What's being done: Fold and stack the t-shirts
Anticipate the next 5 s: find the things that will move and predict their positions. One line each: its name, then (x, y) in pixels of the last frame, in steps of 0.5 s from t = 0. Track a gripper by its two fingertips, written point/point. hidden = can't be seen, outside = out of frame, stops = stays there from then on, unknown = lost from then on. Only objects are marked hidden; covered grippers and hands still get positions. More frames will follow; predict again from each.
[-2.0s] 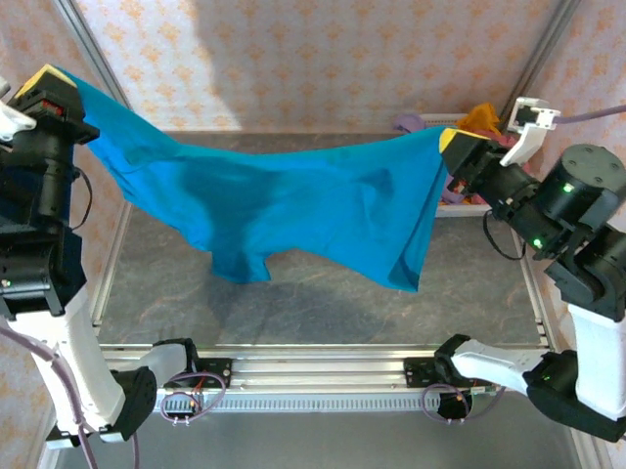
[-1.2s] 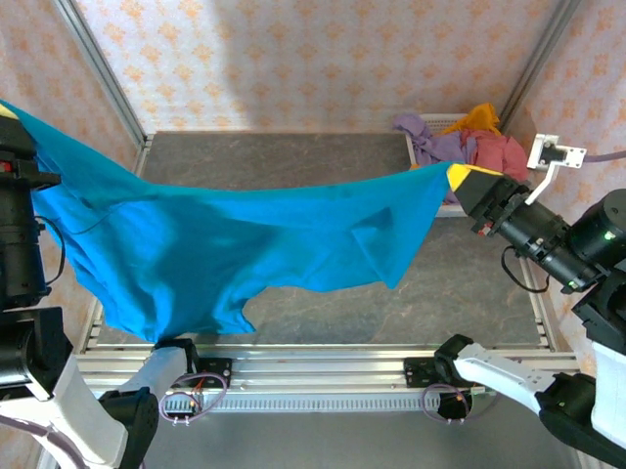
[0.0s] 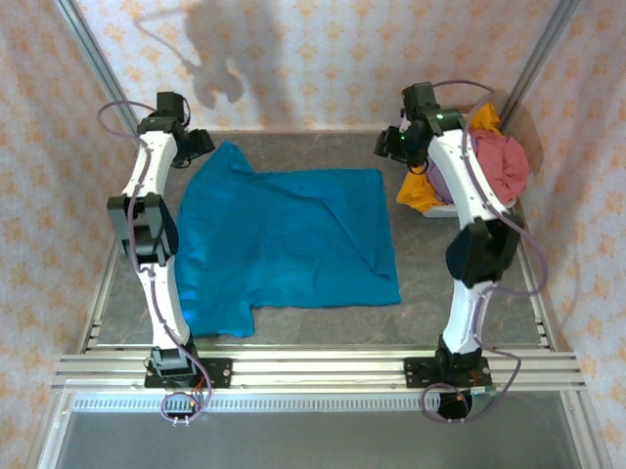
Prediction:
robot's left gripper: (186, 157)/(206, 148) (187, 225)/(208, 213) (194, 258)/(215, 247) (195, 262)/(216, 251) (196, 261)/(217, 251) (196, 261)/(217, 251) (196, 260)/(217, 250) (195, 261)/(216, 251) (194, 262)/(216, 253) stops
robot's right gripper: (380, 153)/(399, 159) (366, 247)/(383, 252) (362, 256)/(376, 262) (369, 192)/(377, 193) (373, 183)/(381, 183) (375, 187)/(381, 187) (378, 186)/(379, 186) (381, 180)/(381, 180) (382, 173)/(382, 173) stops

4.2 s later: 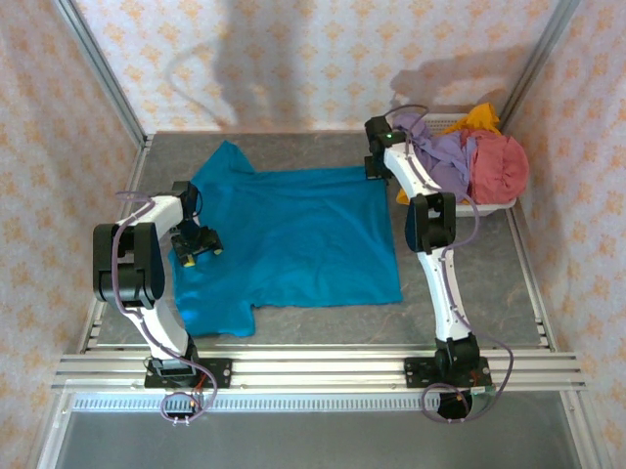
robot's left gripper: (194, 263)/(215, 253) (193, 266)/(215, 256) (192, 266)/(214, 257) (191, 267)/(213, 258) (179, 258)/(202, 248) (168, 271)/(191, 257) (166, 292)/(186, 278) (170, 304)/(181, 295) (181, 302)/(186, 297) (183, 293)/(183, 293) (182, 289)/(182, 289)
robot's right gripper: (382, 175)/(382, 175) (384, 171)/(384, 171) (384, 166)/(384, 166) (385, 165)/(387, 164) (381, 164)/(392, 161) (403, 241)/(416, 244) (397, 289)/(408, 294) (406, 296)/(414, 302) (405, 300)/(412, 306) (404, 299)/(410, 304) (399, 295)/(405, 300)

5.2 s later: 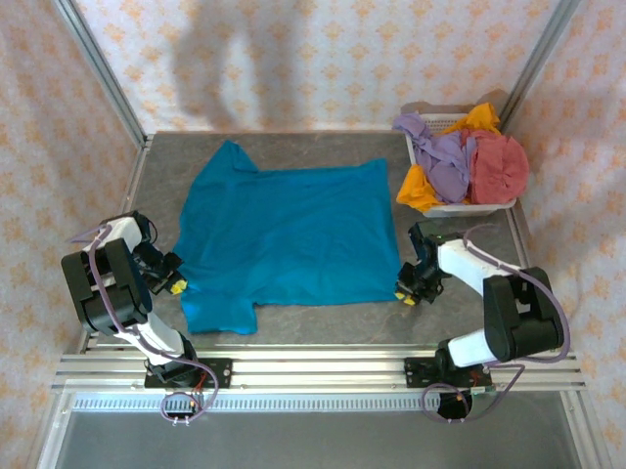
teal t-shirt: (282, 237) (282, 237) (280, 237) (279, 226) (278, 219) stops
robot's left gripper: (182, 289)/(182, 289) (180, 289)/(180, 289) (181, 277)/(182, 276) (180, 255)/(180, 255) (178, 247)/(178, 247) (180, 247)/(180, 247) (169, 250)/(184, 238) (185, 280)/(201, 269) (190, 289)/(203, 280) (198, 284)/(200, 283) (198, 275)/(198, 274)
robot's right gripper: (401, 297)/(405, 299) (405, 296)/(405, 296) (401, 275)/(401, 275) (397, 249)/(397, 249) (398, 238)/(398, 238) (397, 229)/(397, 229) (389, 223)/(398, 228) (356, 249)/(366, 253) (284, 255)/(294, 258) (253, 268)/(262, 270) (246, 272)/(253, 273)

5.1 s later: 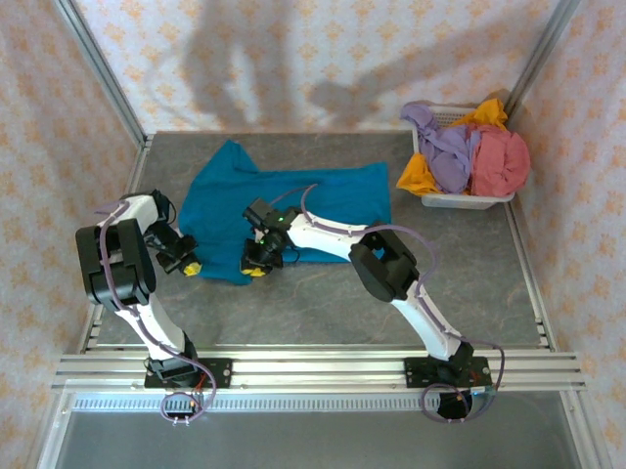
teal t-shirt: (277, 216) (277, 214) (280, 212) (280, 212) (280, 212) (280, 212) (283, 207) stops
robot's left gripper: (197, 272)/(198, 272) (196, 259)/(196, 259) (198, 231)/(198, 231) (200, 215)/(203, 212) (196, 223)/(207, 212) (203, 244)/(217, 230) (204, 228)/(217, 212) (207, 197)/(216, 181) (218, 170)/(222, 151) (207, 202)/(219, 186) (200, 226)/(214, 211)
robot's right gripper: (245, 272)/(251, 273) (245, 269)/(245, 269) (248, 237)/(248, 237) (247, 209)/(253, 214) (270, 203)/(279, 208) (283, 215)/(293, 219) (299, 234)/(309, 237) (312, 248)/(322, 252) (318, 258)/(328, 261) (311, 245)/(321, 249) (326, 249)/(337, 252)

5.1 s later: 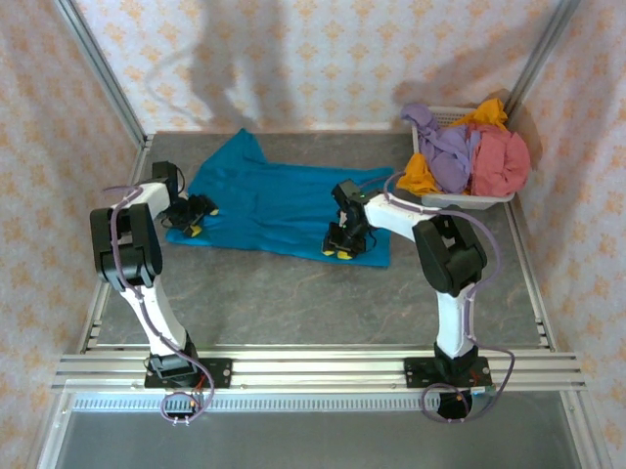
teal t-shirt: (284, 205) (281, 231) stops
robot's left gripper: (199, 230)/(214, 215) (195, 266)/(213, 248) (181, 224)/(195, 215) (193, 214)/(203, 208) (203, 215)/(209, 211) (201, 217)/(211, 212) (203, 216)/(207, 214) (206, 218)/(206, 217) (205, 212)/(205, 212) (206, 204)/(206, 204) (209, 200)/(210, 200)
robot's right gripper: (328, 254)/(339, 256) (340, 276)/(352, 279) (310, 231)/(320, 235) (271, 231)/(281, 233) (278, 230)/(288, 233) (286, 228)/(296, 231) (288, 229)/(298, 233) (293, 230)/(303, 234) (295, 232)/(305, 236) (296, 232)/(306, 236) (283, 224)/(293, 228)

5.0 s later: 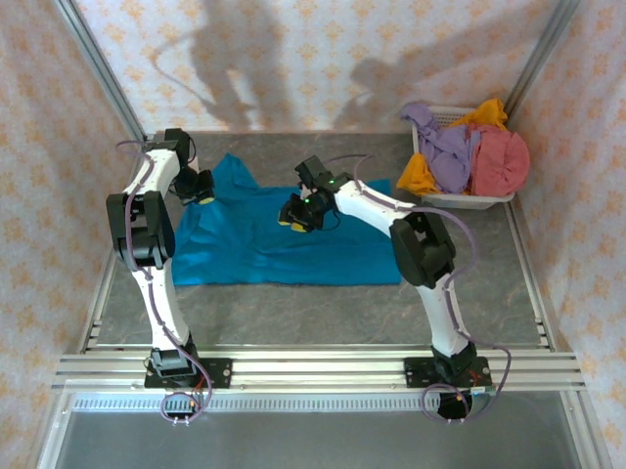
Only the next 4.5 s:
teal t-shirt: (283, 232) (283, 232) (283, 232) (283, 232) (283, 231) (283, 231) (283, 231) (281, 235) (280, 245) (280, 247)
robot's left gripper: (210, 200)/(210, 200) (212, 201)/(212, 201) (212, 202)/(213, 202) (212, 202)/(213, 202) (214, 206)/(214, 206) (203, 204)/(217, 197) (213, 231)/(230, 223) (215, 259)/(232, 249) (209, 265)/(227, 253) (213, 196)/(231, 187)
robot's right gripper: (283, 223)/(292, 228) (255, 220)/(263, 224) (247, 219)/(255, 223) (251, 220)/(251, 220) (260, 220)/(260, 220) (263, 213)/(271, 216) (307, 232)/(317, 235) (321, 260)/(330, 262) (322, 269)/(332, 273) (321, 219)/(331, 223)

